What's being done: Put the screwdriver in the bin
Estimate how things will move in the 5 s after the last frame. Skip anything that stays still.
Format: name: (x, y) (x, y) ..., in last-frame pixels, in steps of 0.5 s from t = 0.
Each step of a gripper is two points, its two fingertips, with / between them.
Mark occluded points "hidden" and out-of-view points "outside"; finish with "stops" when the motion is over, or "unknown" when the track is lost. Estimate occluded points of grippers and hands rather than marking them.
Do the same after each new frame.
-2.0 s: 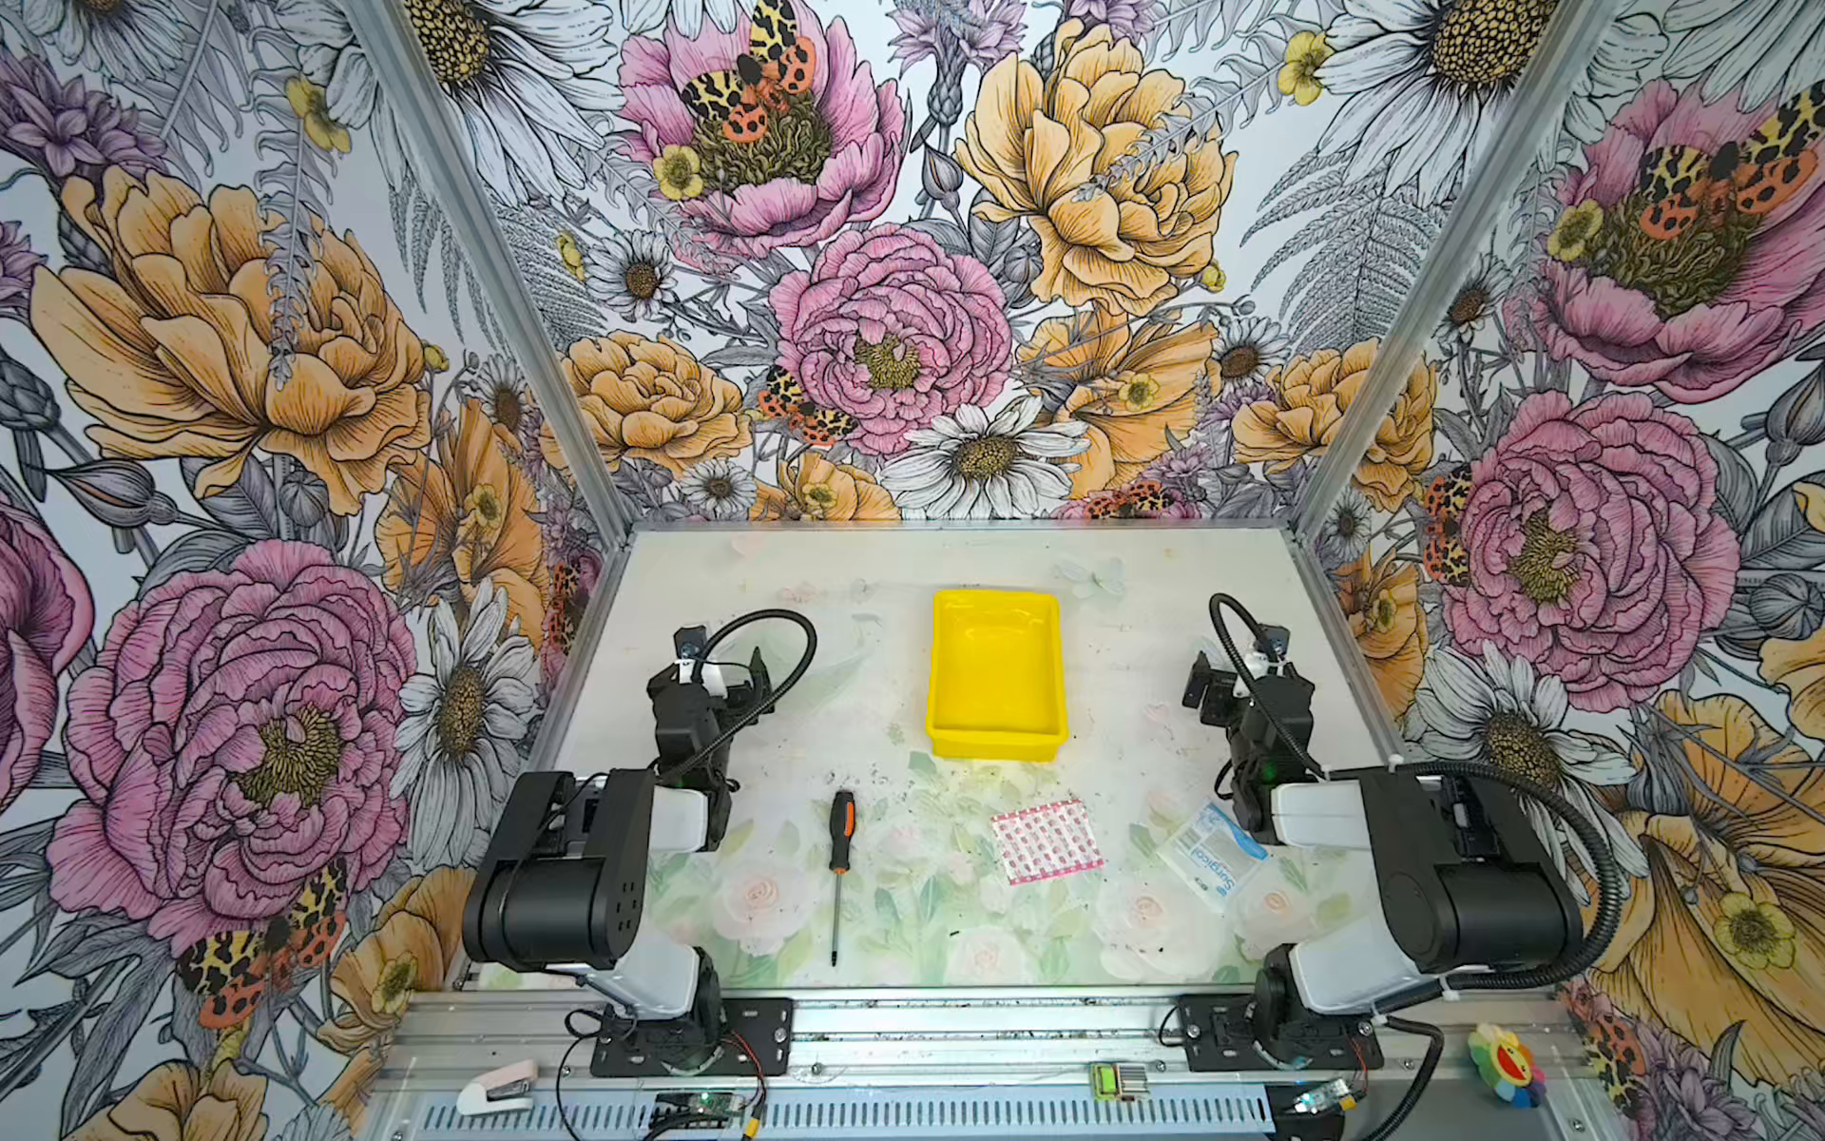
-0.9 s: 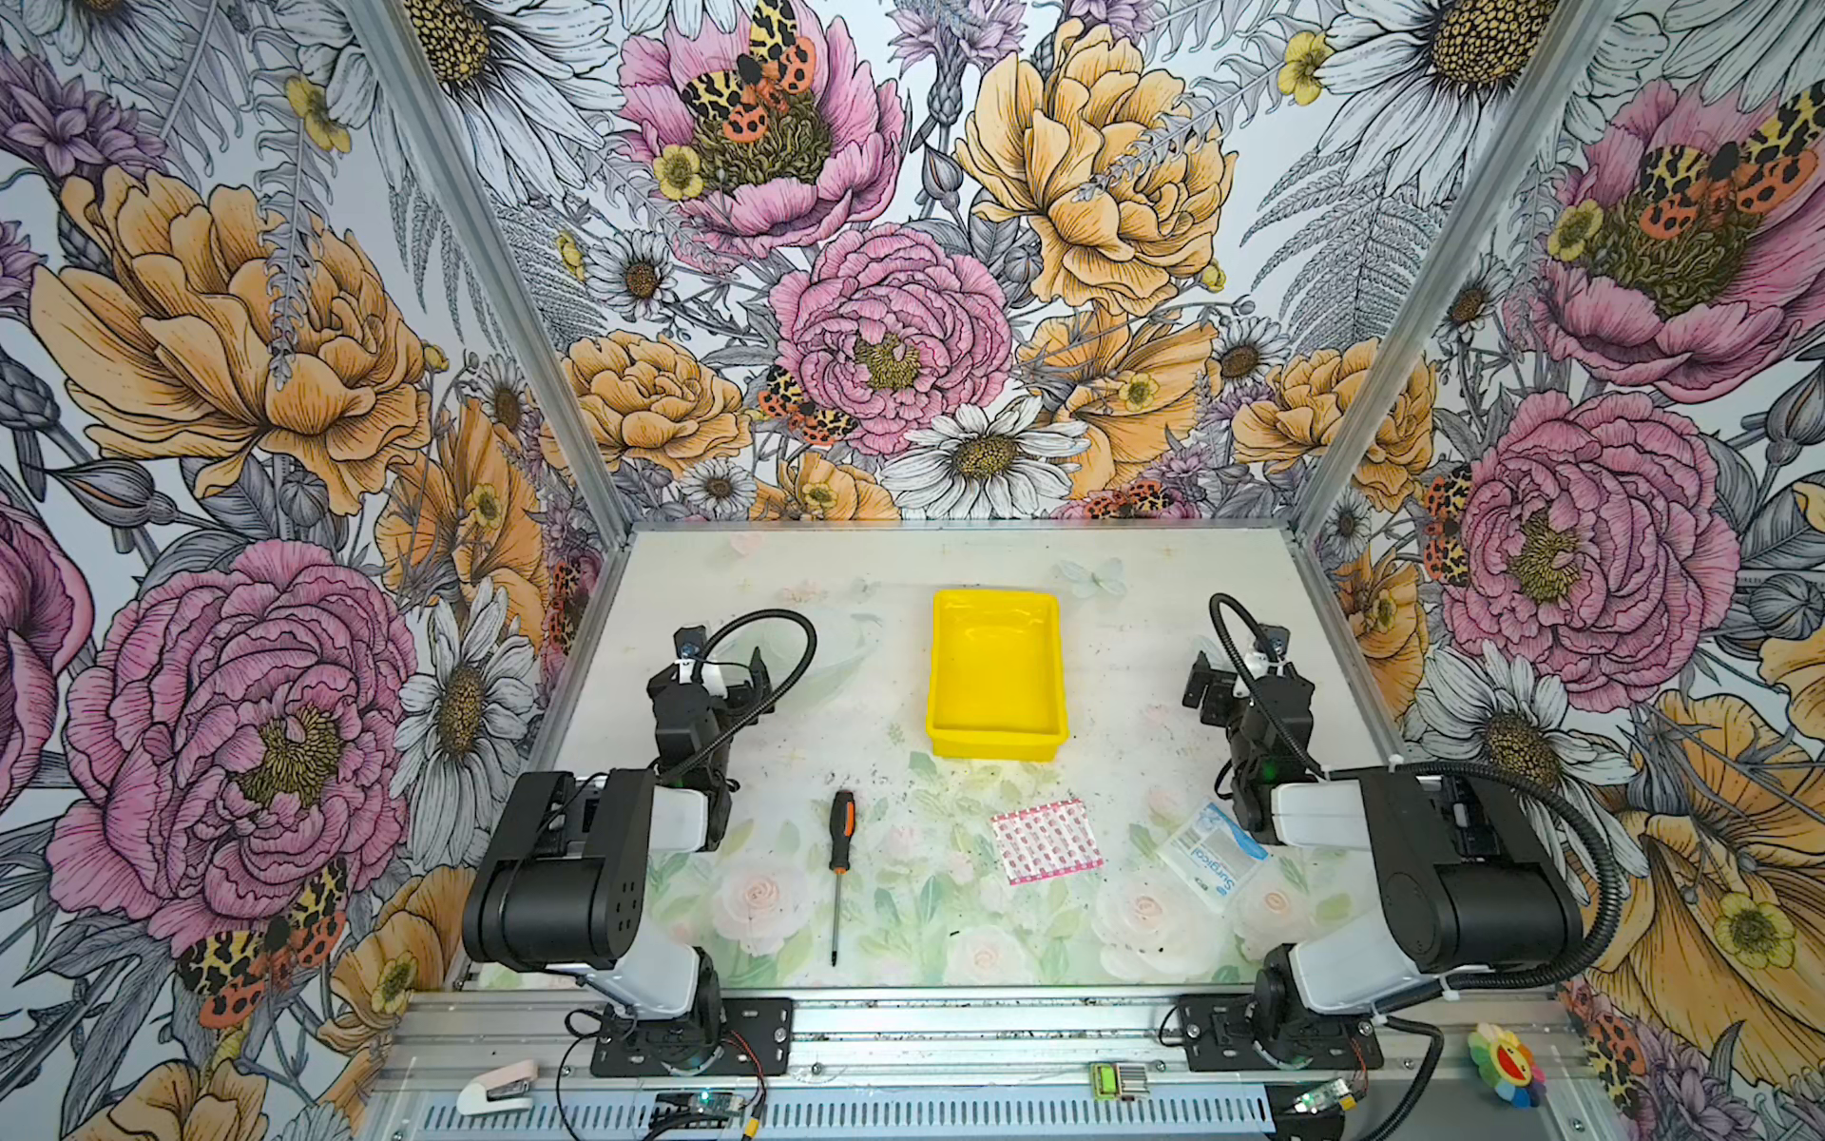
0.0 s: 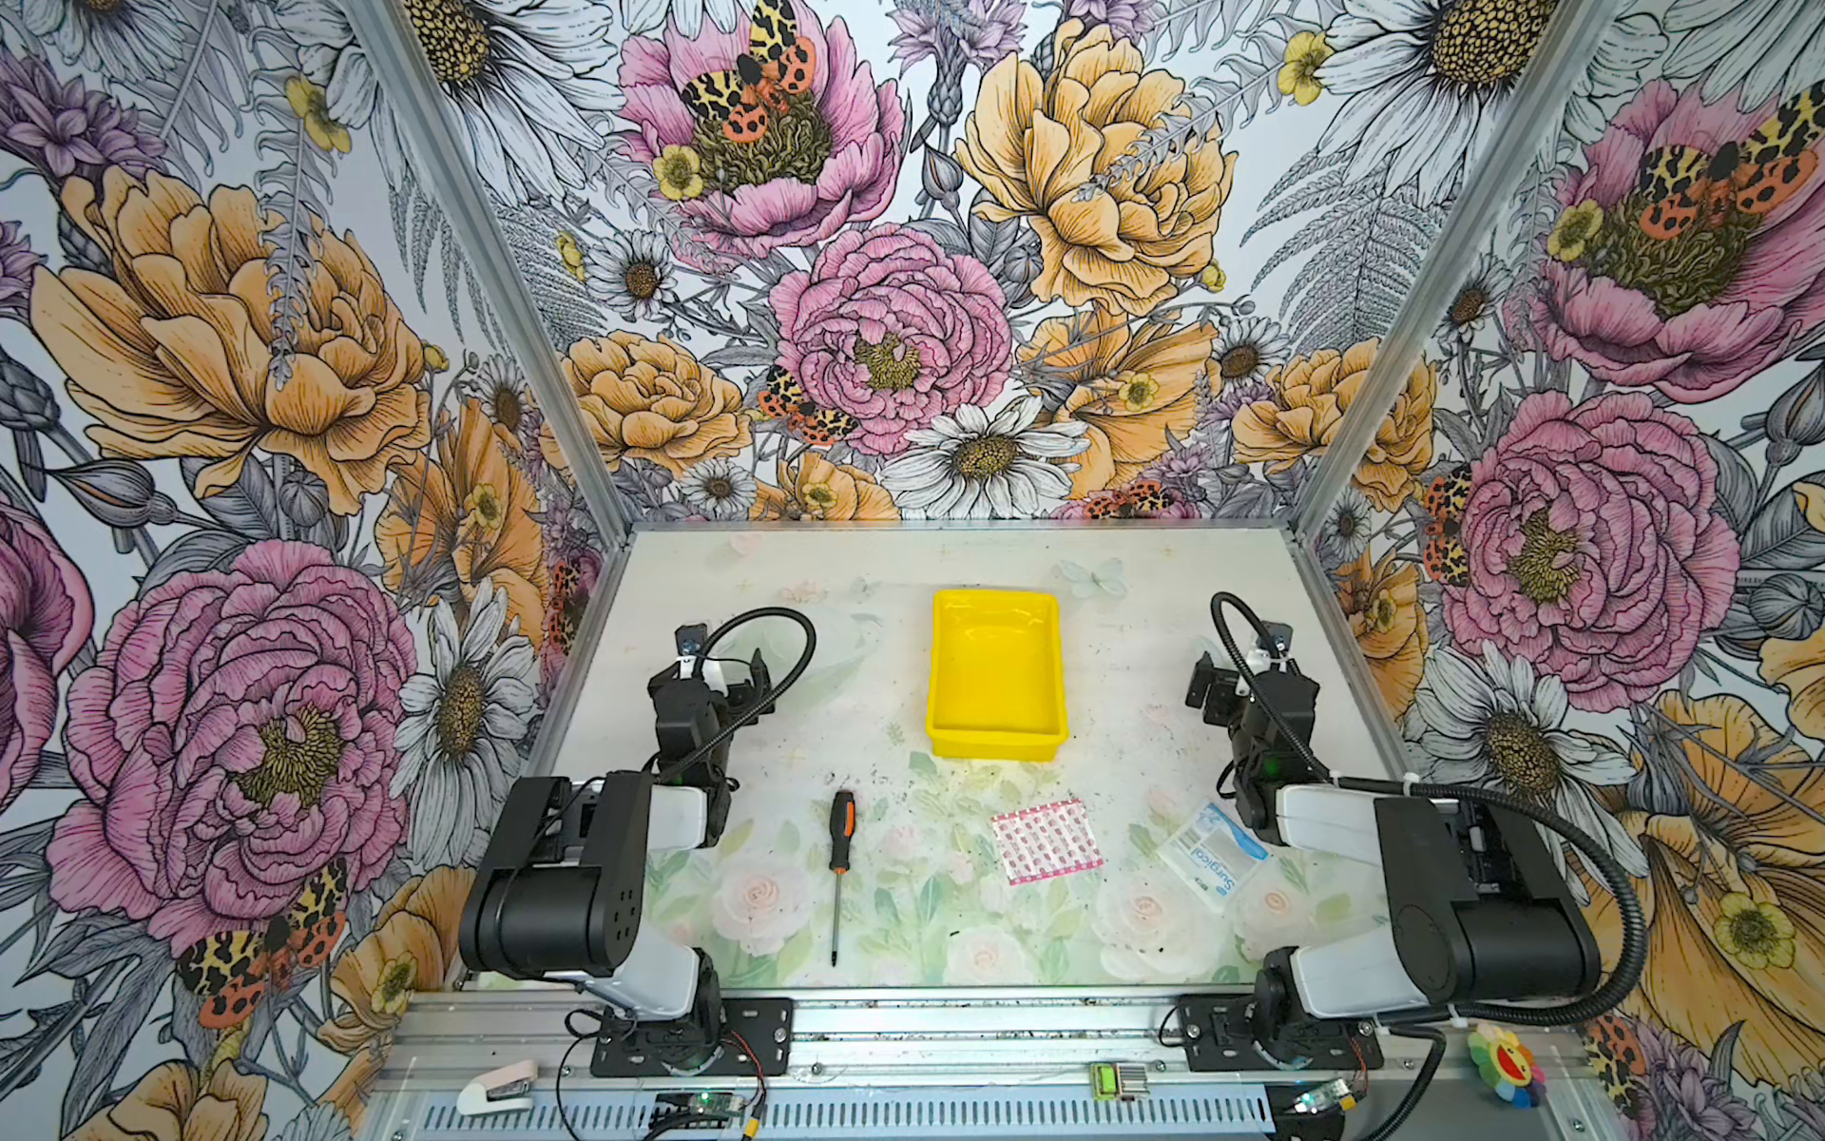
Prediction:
black and orange screwdriver: (838, 864) (838, 864) (838, 864) (838, 864) (838, 864) (838, 864) (838, 864) (840, 864) (855, 833) (879, 780) (921, 705)
left gripper: (702, 665)/(761, 659) (684, 633)/(747, 628) (738, 671)/(803, 665) (779, 729)/(845, 721) (807, 786)/(872, 782) (811, 822)/(874, 820) (816, 832)/(866, 831) (825, 833)/(858, 833) (841, 801)/(870, 801) (865, 749)/(893, 749) (907, 679)/(935, 679)
right gripper: (1200, 662)/(1258, 670) (1183, 628)/(1238, 639) (1071, 657)/(1117, 647) (990, 774)/(1040, 752) (969, 818)/(1021, 792) (969, 819)/(1021, 796) (974, 823)/(1025, 798) (979, 820)/(1031, 795) (990, 798)/(1042, 777) (1005, 767)/(1059, 751) (1029, 733)/(1084, 722)

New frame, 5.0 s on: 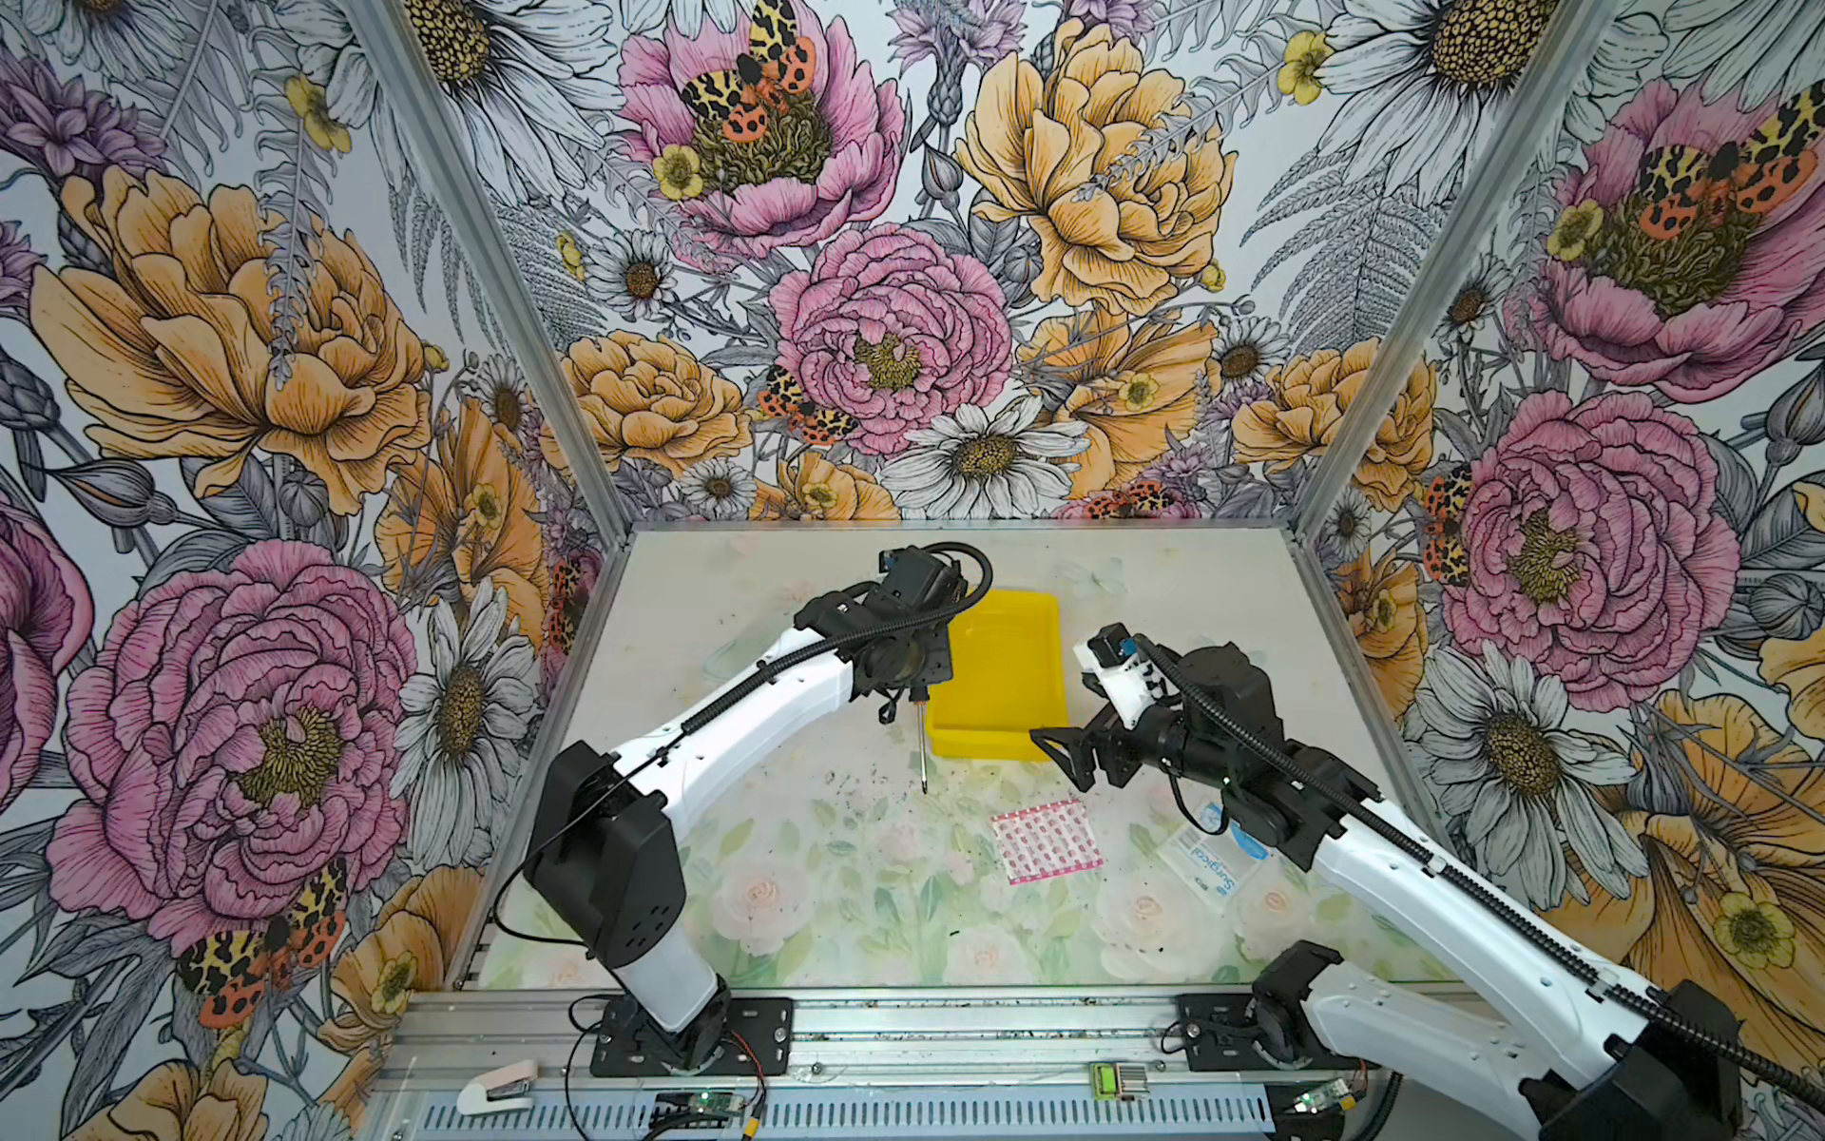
black and orange screwdriver: (921, 705) (969, 659) (981, 653) (980, 661) stops
left gripper: (907, 679)/(935, 679) (957, 634)/(983, 634) (967, 628)/(992, 628) (966, 639)/(992, 639) (965, 649)/(990, 649) (961, 653)/(995, 653) (956, 659)/(1014, 659) (979, 635)/(1042, 632) (928, 678)/(988, 681) (820, 695)/(882, 691) (729, 724)/(794, 718)
right gripper: (1029, 733)/(1084, 722) (1046, 728)/(1100, 715) (1058, 722)/(1112, 707) (1064, 715)/(1119, 698) (1066, 714)/(1124, 685) (1069, 710)/(1129, 676) (1077, 708)/(1140, 673) (1094, 699)/(1159, 665) (1127, 680)/(1192, 667) (1176, 694)/(1241, 694) (1210, 711)/(1271, 721)

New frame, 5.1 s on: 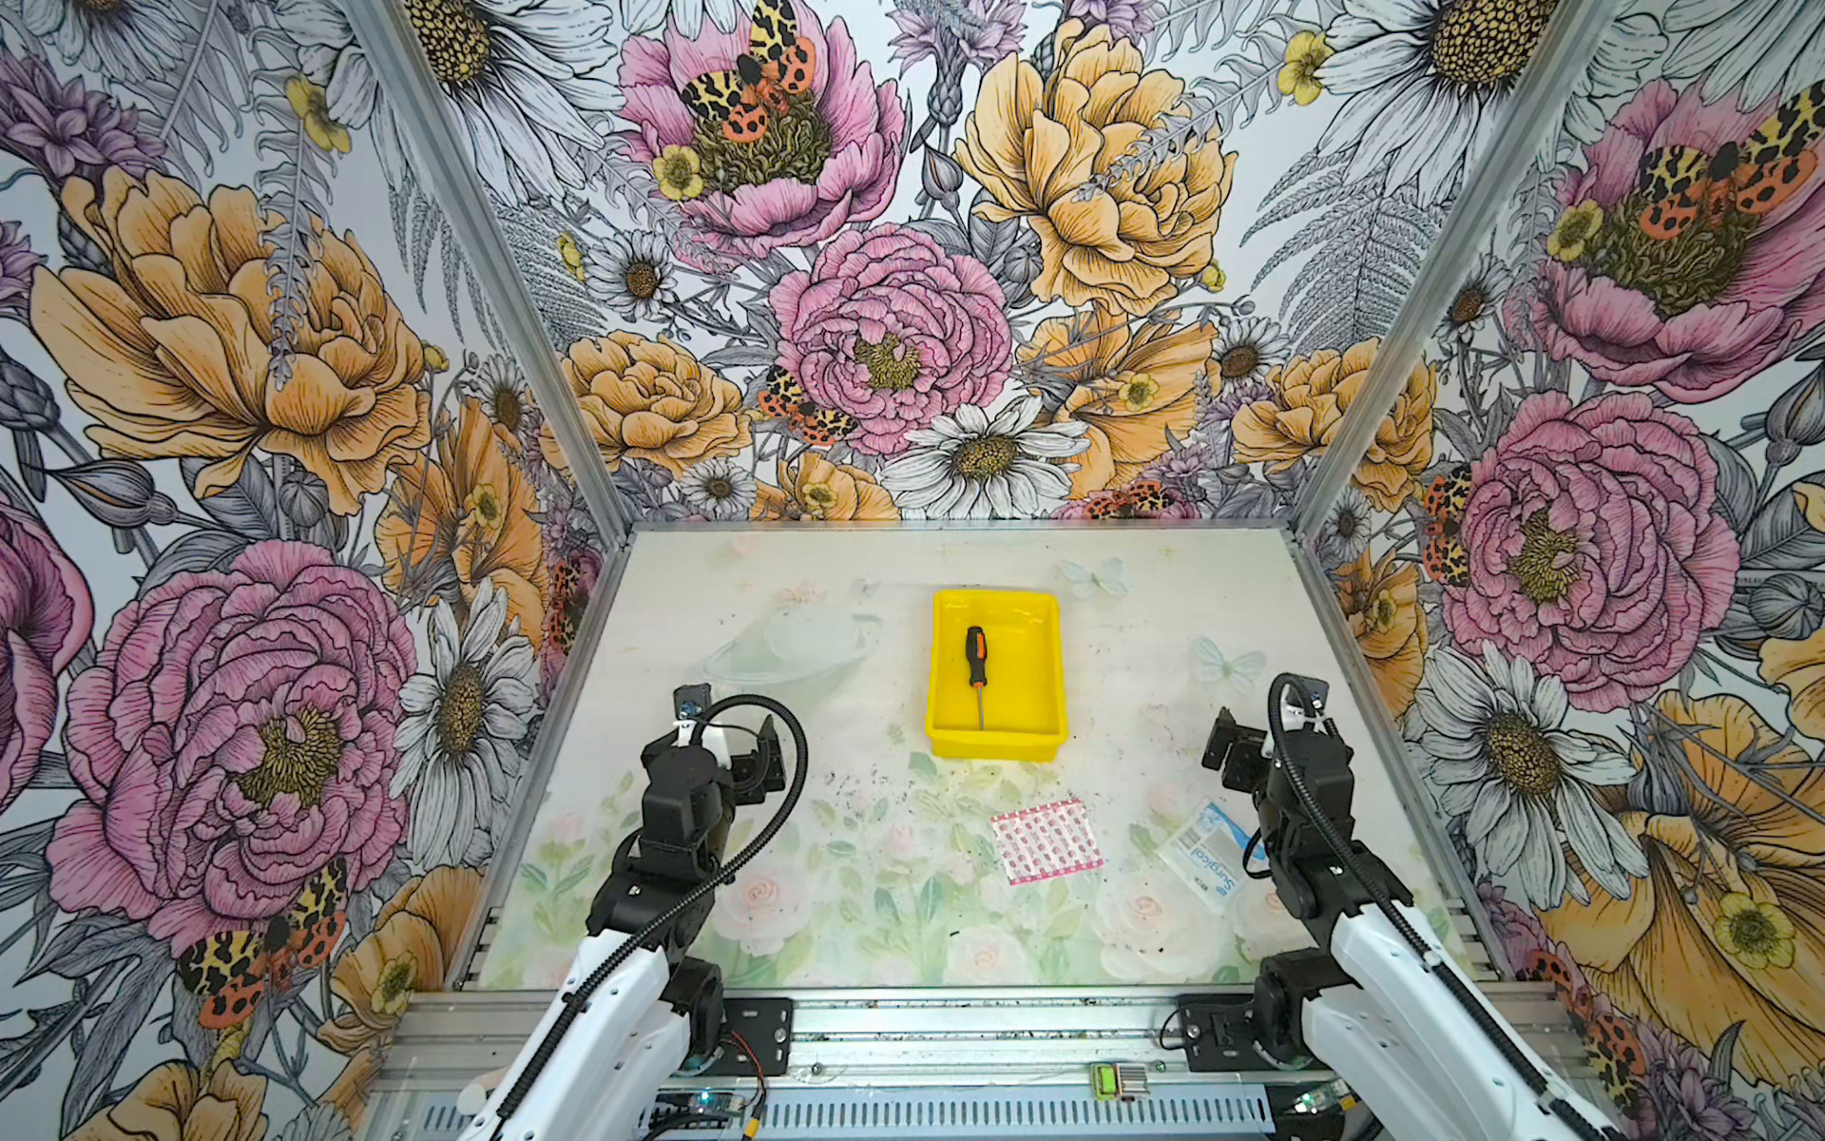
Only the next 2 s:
left gripper: (707, 733)/(773, 727) (693, 722)/(756, 716) (687, 685)/(750, 679) (684, 673)/(750, 667) (690, 665)/(753, 659)
right gripper: (1218, 716)/(1277, 727) (1220, 705)/(1280, 719) (1215, 670)/(1272, 682) (1212, 659)/(1269, 670) (1198, 659)/(1255, 670)

